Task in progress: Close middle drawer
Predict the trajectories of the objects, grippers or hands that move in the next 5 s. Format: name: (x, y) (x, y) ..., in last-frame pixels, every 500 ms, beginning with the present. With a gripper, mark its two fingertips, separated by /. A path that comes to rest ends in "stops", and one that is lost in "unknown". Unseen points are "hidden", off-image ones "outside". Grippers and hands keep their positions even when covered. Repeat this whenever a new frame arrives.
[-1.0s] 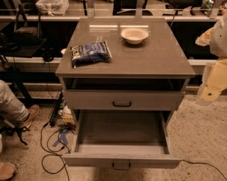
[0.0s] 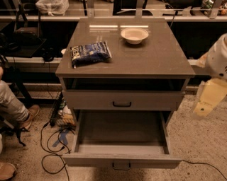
robot gripper: (194, 116)/(199, 118) (185, 128)/(190, 131) (175, 141)/(180, 145) (169, 155)/(174, 159) (170, 170)/(174, 174) (167, 177)/(171, 179) (165, 178)/(168, 180) (163, 178)/(166, 180) (161, 177)/(164, 180) (157, 170)/(159, 174) (154, 166)/(156, 170)

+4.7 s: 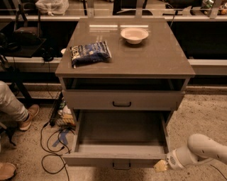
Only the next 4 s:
gray drawer with black handle: (122, 138) (122, 133) (122, 129) (122, 126) (122, 123) (122, 119) (122, 117) (122, 115) (122, 113)
robot gripper: (154, 167)/(156, 171) (153, 165)/(155, 169) (152, 160)/(153, 164) (150, 154)/(151, 158) (148, 146)/(148, 150) (146, 138)/(147, 142) (146, 130)/(146, 134) (145, 127)/(146, 131) (149, 126)/(149, 129)

